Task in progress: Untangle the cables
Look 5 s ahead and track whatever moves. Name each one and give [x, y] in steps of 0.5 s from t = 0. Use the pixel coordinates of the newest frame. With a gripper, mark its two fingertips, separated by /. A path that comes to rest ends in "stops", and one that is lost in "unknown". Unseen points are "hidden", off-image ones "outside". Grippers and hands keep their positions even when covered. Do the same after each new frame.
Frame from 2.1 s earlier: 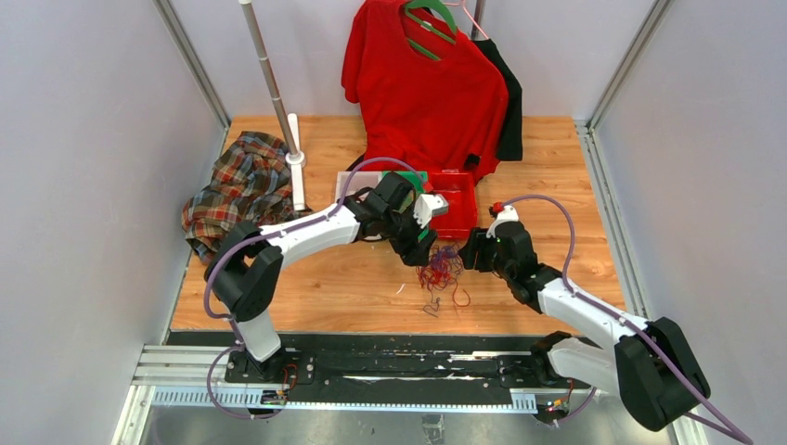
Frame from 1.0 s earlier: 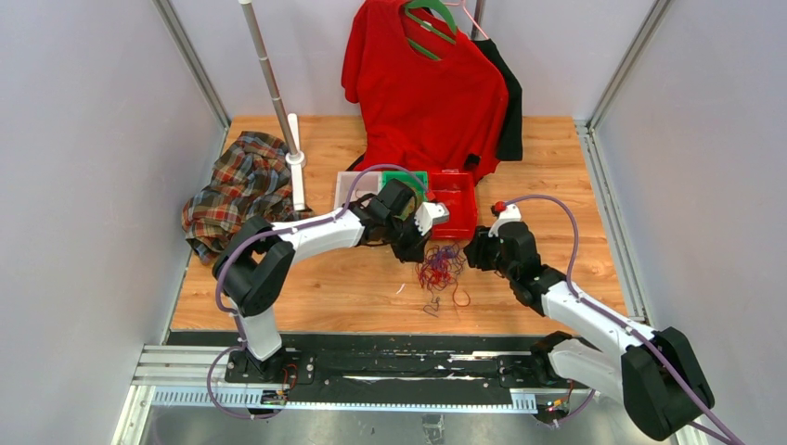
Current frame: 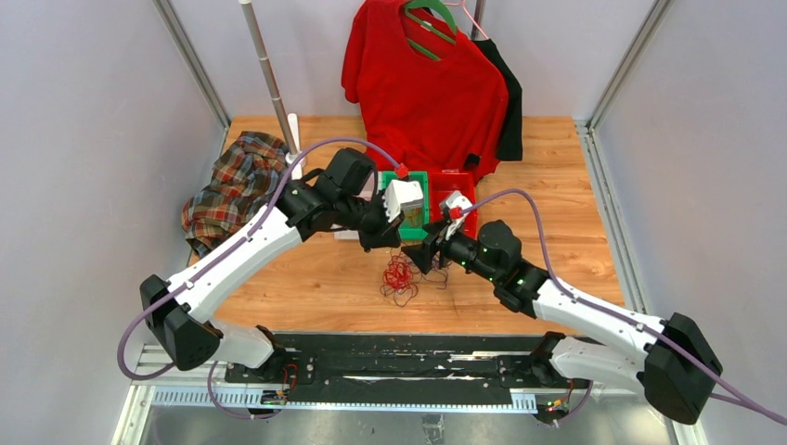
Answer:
red cable: [397, 275] [395, 281] [395, 277] [394, 275] [393, 272] [379, 248] [379, 240] [381, 234] [368, 207] [353, 178] [322, 136]
robot's left gripper: [400, 245]/[400, 245] [397, 245]/[397, 245] [397, 231]/[397, 231] [395, 227]/[395, 227] [396, 227]/[396, 227] [393, 194]/[393, 194] [376, 138]/[376, 138] [369, 127]/[369, 127] [365, 121]/[365, 121] [323, 76]/[323, 76] outside
robot's right gripper: [402, 247]/[421, 227] [391, 239]/[411, 222] [405, 243]/[425, 228] [403, 240]/[424, 222] [381, 229]/[402, 212] [379, 236]/[396, 224] [395, 258]/[410, 249] [399, 236]/[422, 218] [359, 230]/[377, 206] [375, 265]/[385, 254] [408, 277]/[410, 276]

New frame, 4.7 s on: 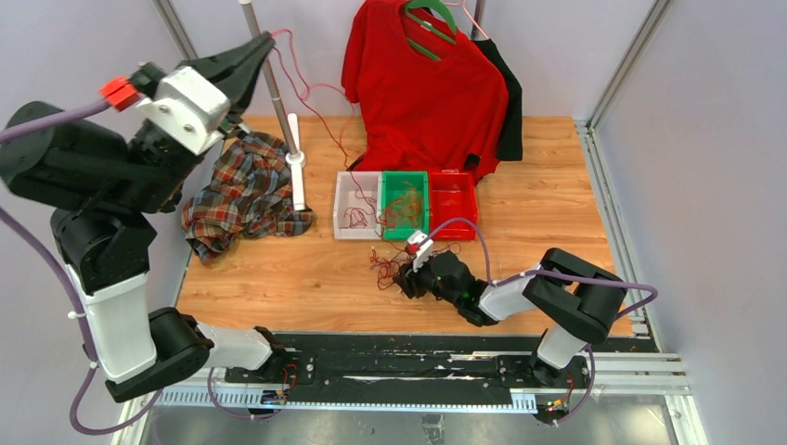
red cable: [347, 166] [303, 114] [216, 84] [313, 146] [349, 175] [351, 179] [353, 184] [355, 190] [353, 197] [340, 197] [324, 175]
red cable: [391, 269] [406, 269] [411, 267] [418, 264] [420, 267] [418, 272] [414, 276] [403, 279] [394, 283] [390, 289] [391, 290]
thin purple cable: [422, 270] [425, 269] [434, 267] [438, 268] [441, 270] [441, 272] [439, 273] [430, 275] [420, 277] [412, 278] [412, 278]
robot's left gripper: [275, 35]/[275, 35] outside outside [272, 24]/[272, 24] [338, 91]/[338, 91] [333, 90]/[333, 90] [332, 99]/[332, 99] [346, 118]/[346, 118] [333, 105]/[333, 105] [310, 87]/[310, 87] [269, 38]/[269, 38]
robot's right gripper: [393, 277]/[402, 268] [415, 277]/[415, 276] [422, 275]/[424, 274] [392, 240]/[413, 224] [381, 236]/[397, 206] [381, 269]/[398, 250] [383, 249]/[397, 223] [343, 252]/[352, 225] [342, 249]/[345, 243] [343, 259]/[346, 253] [356, 281]/[360, 274]

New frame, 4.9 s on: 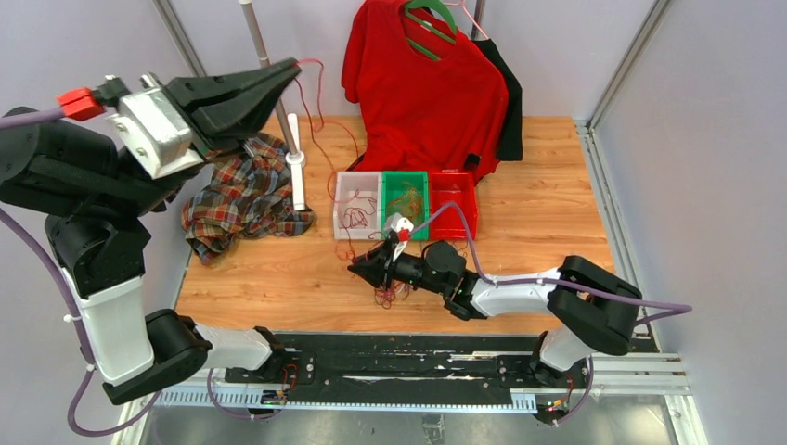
red cable: [333, 175] [293, 177] [267, 176] [309, 160] [298, 178] [330, 188] [317, 208] [327, 207] [357, 167] [360, 146] [352, 166]
red cable: [390, 290] [394, 291] [399, 291] [409, 291] [419, 297] stops
thin purple cable: [411, 279] [418, 274] [426, 270] [435, 277] stops
robot's left gripper: [296, 63]/[296, 63] [208, 12]/[208, 12] [234, 21]/[234, 21] [233, 42]/[233, 42] [243, 51]/[243, 51] [248, 90]/[248, 90] [261, 100]/[261, 100] [261, 103]/[261, 103] [341, 57]/[341, 57] [359, 60]/[359, 60] [345, 47]/[345, 47]
robot's right gripper: [348, 267]/[351, 262] [371, 290]/[376, 283] [378, 281]/[389, 268] [396, 274]/[418, 252] [412, 277]/[434, 253] [396, 267]/[419, 245] [356, 269]/[370, 248] [344, 300]/[354, 275] [395, 227]/[419, 212] [428, 235]/[455, 224] [431, 239]/[459, 228]

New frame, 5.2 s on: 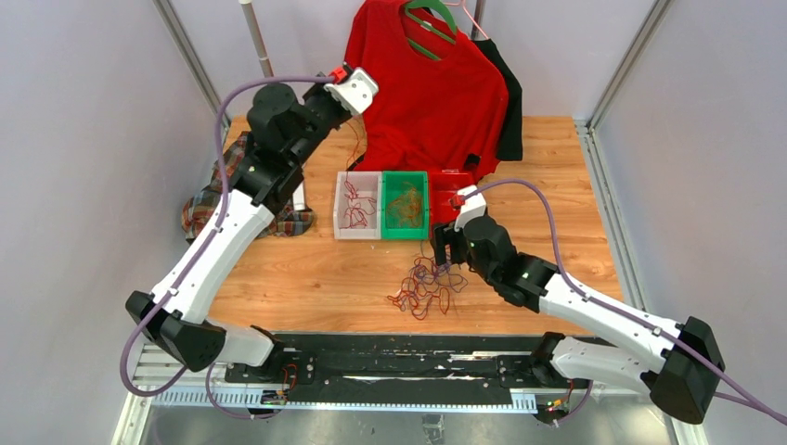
red cable: [353, 184] [355, 193] [356, 201] stops
red cable: [419, 296] [419, 296] [419, 296] [419, 296] [419, 296] [419, 296] [418, 295] [414, 289] [409, 277] [404, 264] [396, 236]
robot's left gripper: [349, 74]/[349, 74] [352, 129]/[352, 129] [362, 169]/[362, 169] [357, 176]/[374, 204] [384, 206]/[397, 236] [412, 257]/[423, 277] [420, 267]/[420, 267] [415, 255]/[415, 255] [405, 251]/[405, 251] [405, 232]/[405, 232] [379, 187]/[379, 187]
robot's right gripper: [432, 239]/[460, 228] [440, 237]/[467, 228] [444, 235]/[474, 227] [427, 255]/[455, 244] [438, 257]/[465, 249] [458, 253]/[486, 248] [458, 253]/[484, 248] [432, 257]/[458, 242] [406, 258]/[426, 235] [392, 247]/[414, 226] [412, 256]/[435, 239]

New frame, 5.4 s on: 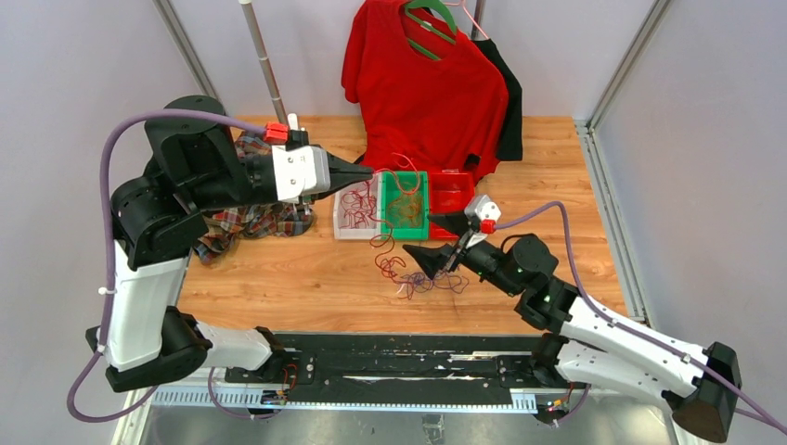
red cable: [389, 224] [375, 193] [345, 159] [314, 138] [343, 147] [295, 170] [29, 245] [177, 229] [347, 105] [361, 140] [353, 110]
thin purple cable: [430, 283] [422, 279] [418, 269] [425, 262] [448, 268] [473, 271] [488, 272] [470, 290] [457, 300] stops
robot's left gripper: [373, 174]/[373, 174] [358, 146]/[358, 146] [287, 69]/[287, 69] outside outside outside outside [254, 53]/[254, 53] [295, 49]/[295, 49] [333, 55]/[333, 55] [329, 40]/[329, 40]
robot's right gripper: [403, 244]/[425, 216] [361, 260]/[376, 234] [381, 279]/[392, 265] [404, 292]/[412, 284] [423, 288]/[424, 288] [447, 279]/[448, 279] [473, 270]/[474, 270] [443, 261]/[444, 261] [440, 272]/[441, 271] [443, 271]/[444, 270] [446, 274]/[447, 273]

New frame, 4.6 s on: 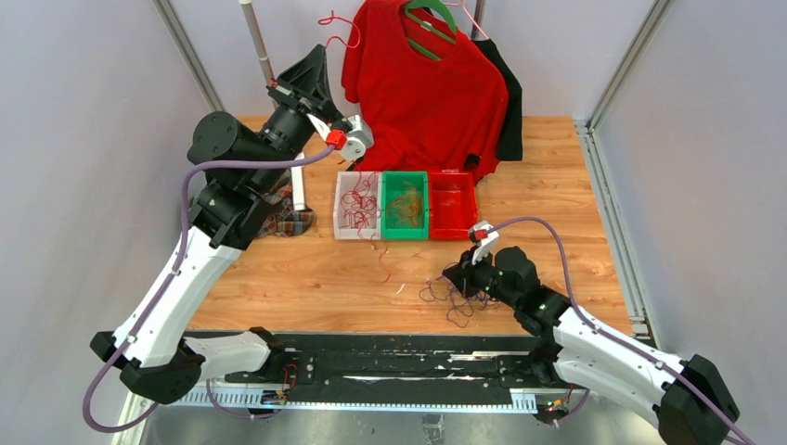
red cable: [365, 150] [348, 93] [347, 106] [349, 128] [355, 160] [359, 188] [359, 202] [359, 209] stops
thin purple cable: [455, 300] [456, 300] [457, 300] [457, 300] [457, 300] [457, 300] [457, 299] [457, 297] [456, 294] [439, 291] [416, 288]
robot's left gripper: [325, 49]/[325, 49] [336, 36]/[336, 36] [323, 33]/[323, 33] [330, 30]/[330, 30] [349, 100]/[349, 100] [352, 127]/[352, 127] [349, 163]/[349, 163] [354, 186]/[354, 186] [355, 170]/[363, 186] [370, 170]/[383, 202] [389, 237]/[397, 254]
robot's right gripper: [444, 271]/[444, 271] [447, 274]/[448, 274] [448, 275]/[449, 274] [451, 274]/[451, 274] [451, 274]/[452, 274] [452, 274]/[453, 274] [451, 275]/[452, 275] [447, 271]/[448, 271] [444, 269]/[445, 269] [429, 253]/[429, 252] [395, 254]/[395, 254]

